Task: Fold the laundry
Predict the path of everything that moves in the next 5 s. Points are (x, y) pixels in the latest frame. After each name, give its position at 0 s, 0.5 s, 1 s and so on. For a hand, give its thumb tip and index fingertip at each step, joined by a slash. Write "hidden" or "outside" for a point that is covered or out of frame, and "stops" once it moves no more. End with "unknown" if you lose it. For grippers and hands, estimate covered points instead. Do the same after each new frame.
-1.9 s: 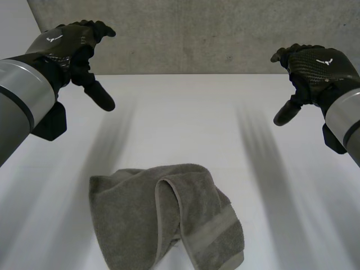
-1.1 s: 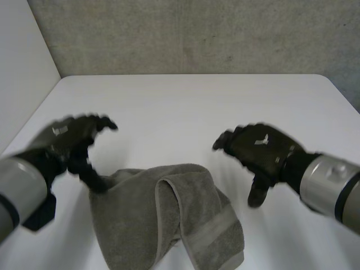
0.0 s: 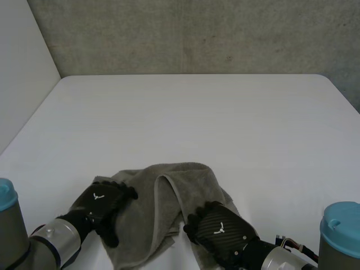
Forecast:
gray towel: (168, 215) (173, 151) (179, 99) (186, 199) (186, 199) (186, 199) (175, 180) (177, 136) (172, 150) (172, 155) (172, 156)
left hand: (114, 244)/(136, 196) (111, 127)/(123, 104) (112, 113)/(125, 78) (110, 204)/(136, 153) (100, 221)/(122, 160) (107, 241)/(126, 180) (111, 197)/(119, 167) (113, 143)/(116, 118) (117, 159)/(124, 140) (110, 131)/(116, 112) (107, 112)/(113, 93)
right hand: (198, 245)/(185, 229) (217, 130)/(204, 107) (252, 118)/(227, 84) (270, 212)/(228, 170) (266, 217)/(237, 163) (232, 233)/(216, 204) (229, 207)/(217, 190) (234, 145)/(220, 126) (233, 167)/(215, 148) (219, 169)/(204, 128) (193, 187)/(183, 133)

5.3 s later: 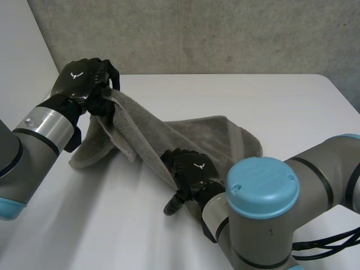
gray towel: (173, 152) (173, 153) (170, 150) (166, 145) (166, 146) (175, 96) (177, 59) (174, 137) (177, 141) (181, 145) (181, 146)
left hand: (110, 110)/(116, 91) (103, 113)/(109, 95) (90, 110)/(96, 94) (91, 109)/(96, 93) (96, 125)/(101, 112) (100, 143)/(106, 133) outside (111, 154)/(119, 134) (108, 166)/(115, 143) (106, 179)/(111, 153) (102, 186)/(110, 161)
right hand: (168, 212)/(163, 159) (181, 199)/(179, 170) (212, 190)/(213, 173) (221, 168)/(217, 152) (229, 141)/(219, 129) (232, 152)/(219, 140) outside (233, 168)/(219, 151) (249, 176)/(237, 158) (265, 183)/(255, 164) (270, 184)/(260, 163)

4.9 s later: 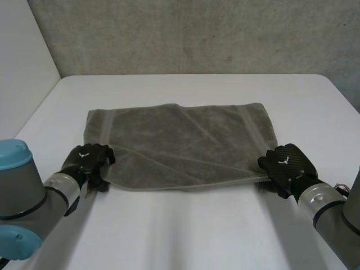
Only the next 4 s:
gray towel: (181, 146) (181, 146) (181, 145) (180, 145) (180, 146) (180, 145) (178, 142) (177, 138) (178, 142)
left hand: (105, 188)/(112, 162) (92, 177)/(98, 157) (76, 172)/(83, 158) (61, 163)/(67, 150) (60, 164)/(66, 151) (60, 164)/(66, 151) (56, 158)/(62, 145) stops
right hand: (270, 184)/(260, 164) (271, 183)/(260, 162) (273, 183)/(261, 161) (302, 180)/(283, 150) (286, 198)/(269, 161) (274, 190)/(261, 165) (274, 183)/(271, 163) (282, 167)/(276, 150) (285, 186)/(274, 160)

